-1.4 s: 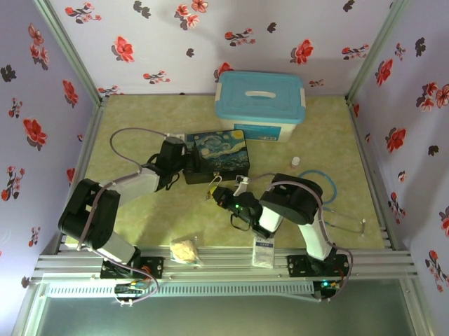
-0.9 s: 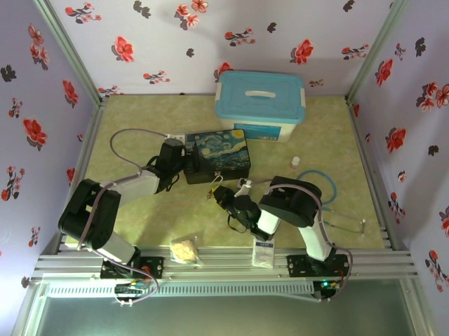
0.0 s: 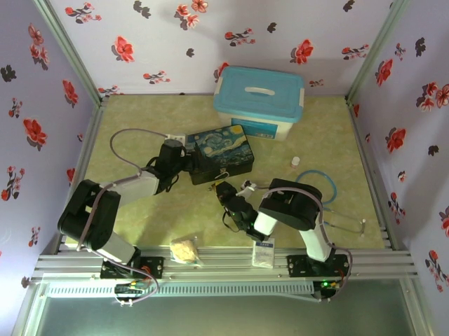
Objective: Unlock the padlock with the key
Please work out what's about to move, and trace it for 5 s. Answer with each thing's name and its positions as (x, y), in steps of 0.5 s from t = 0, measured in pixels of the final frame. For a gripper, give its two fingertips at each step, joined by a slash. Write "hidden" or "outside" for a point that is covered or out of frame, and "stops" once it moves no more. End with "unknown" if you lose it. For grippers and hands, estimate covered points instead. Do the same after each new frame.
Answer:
brass padlock with key: (220, 181) (222, 180) (228, 181) (230, 183) (231, 182) (232, 180) (237, 173) (243, 178) (250, 193) (255, 204) (259, 206)
robot's left gripper: (181, 154)/(194, 154) (175, 158)/(191, 155) (184, 156)/(193, 153) (179, 156)/(191, 152) (182, 162)/(197, 156) (188, 159)/(197, 155) (186, 156)/(194, 152) (181, 147)/(192, 144) (181, 145)/(195, 143) (182, 157)/(196, 155) (182, 161)/(196, 159)
robot's right gripper: (220, 181)/(220, 182) (223, 177)/(223, 178) (227, 181)/(228, 183) (230, 182)/(230, 184) (227, 181)/(227, 182) (234, 176)/(235, 177) (239, 173)/(239, 174) (235, 173)/(236, 173) (244, 199)/(246, 200) (251, 206)/(253, 206) (256, 208)/(258, 208)

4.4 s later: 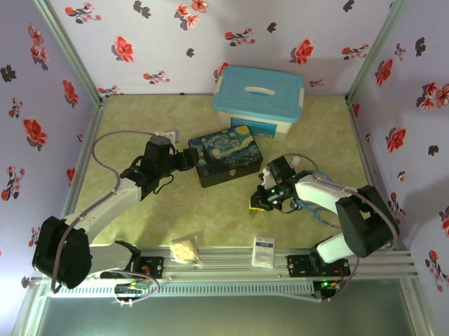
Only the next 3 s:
brass padlock with key: (255, 204) (258, 206) (263, 209) stops
robot's left gripper: (182, 155)/(196, 153) (182, 161)/(196, 158) (183, 166)/(199, 163) (187, 172)/(204, 170) (173, 161)/(194, 157) (123, 158)/(147, 150) (113, 166)/(137, 159)
robot's right gripper: (251, 206)/(253, 207) (255, 208)/(257, 208) (262, 210)/(265, 211) (264, 208)/(269, 209) (263, 192)/(281, 194) (301, 146)/(326, 154) (318, 162)/(341, 172)

